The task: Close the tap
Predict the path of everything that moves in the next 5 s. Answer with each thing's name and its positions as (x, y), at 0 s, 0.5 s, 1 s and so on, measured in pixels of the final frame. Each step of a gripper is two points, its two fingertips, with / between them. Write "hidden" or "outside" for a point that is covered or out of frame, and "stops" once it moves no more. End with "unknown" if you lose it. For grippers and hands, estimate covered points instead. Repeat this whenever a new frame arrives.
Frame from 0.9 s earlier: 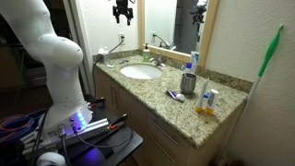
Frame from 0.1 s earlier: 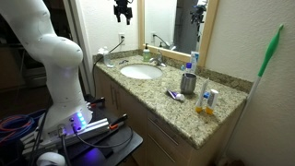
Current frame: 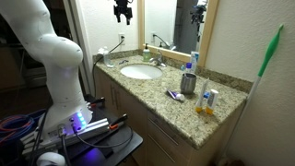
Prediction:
gripper: (128, 25)/(120, 23) (126, 25)/(120, 23) (127, 25)/(121, 24) (138, 43)/(134, 41) (141, 45)/(137, 42) (153, 51)/(149, 47) (153, 51)/(149, 48) (157, 54)/(151, 51) (160, 51)/(154, 48) (159, 53)/(154, 50) (160, 52)/(157, 51)

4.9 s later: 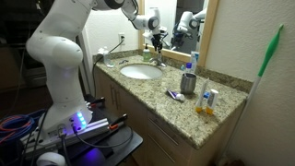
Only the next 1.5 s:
gripper: (159, 53)/(156, 51) (158, 52)/(156, 51) (155, 55)/(153, 54) (153, 58)/(151, 56)

